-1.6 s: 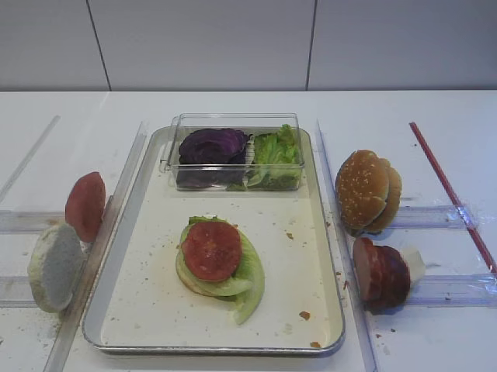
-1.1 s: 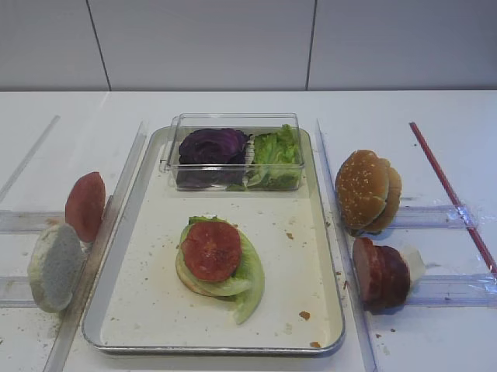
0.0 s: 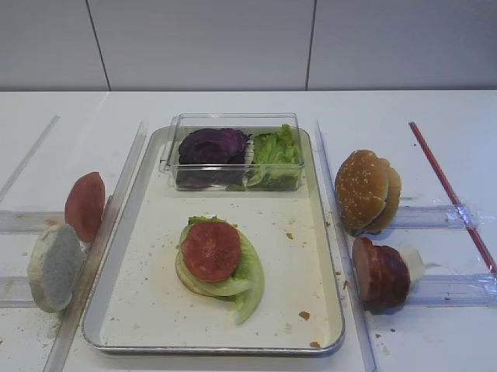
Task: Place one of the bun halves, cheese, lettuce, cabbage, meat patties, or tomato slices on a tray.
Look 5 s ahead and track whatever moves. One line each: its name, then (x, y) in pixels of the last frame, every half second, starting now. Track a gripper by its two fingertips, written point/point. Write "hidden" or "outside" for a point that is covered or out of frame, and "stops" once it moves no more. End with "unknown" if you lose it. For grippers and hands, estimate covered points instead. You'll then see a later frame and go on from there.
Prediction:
round pink meat slice: (368, 269) (368, 269) (368, 269) (368, 269) (368, 269) (368, 269) (368, 269) (368, 269) (368, 269) (369, 267) (362, 260)
robot's right gripper: outside outside outside (448, 133)/(495, 134) (365, 200)/(415, 204) (343, 241)/(377, 242) (354, 252)/(385, 251) (354, 259)/(383, 257) (360, 258)/(377, 257) (367, 258)/(373, 257) (361, 255)/(367, 255)

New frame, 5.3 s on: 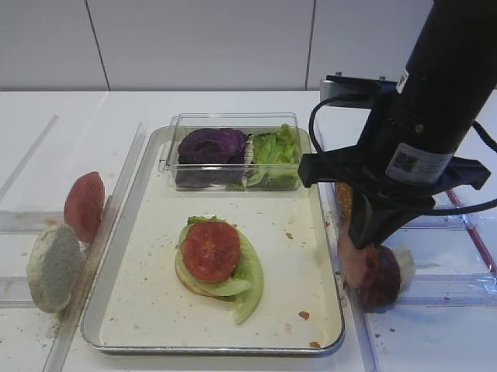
round pink meat slice: (357, 255) (358, 236) (329, 184) (291, 176) (261, 182) (239, 199) (216, 217) (209, 232) (209, 241) (207, 250) (210, 253)
robot's right gripper: (358, 243)/(365, 243) (360, 222)/(366, 222) (338, 171)/(343, 173) (306, 165)/(311, 167) (269, 154)/(272, 156) (236, 179)/(240, 181) (220, 203)/(223, 205) (219, 219)/(222, 221) (219, 229)/(222, 231) (220, 240)/(224, 242) (212, 236)/(235, 252)

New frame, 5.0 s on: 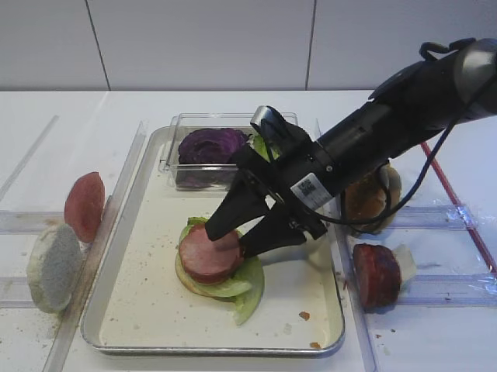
robot's right gripper: (212, 236)/(235, 252) (230, 207)/(257, 218) (252, 180)/(283, 189) (301, 139)/(336, 143) (374, 111)/(413, 104) (437, 91)/(479, 87) (491, 93)/outside outside outside outside outside

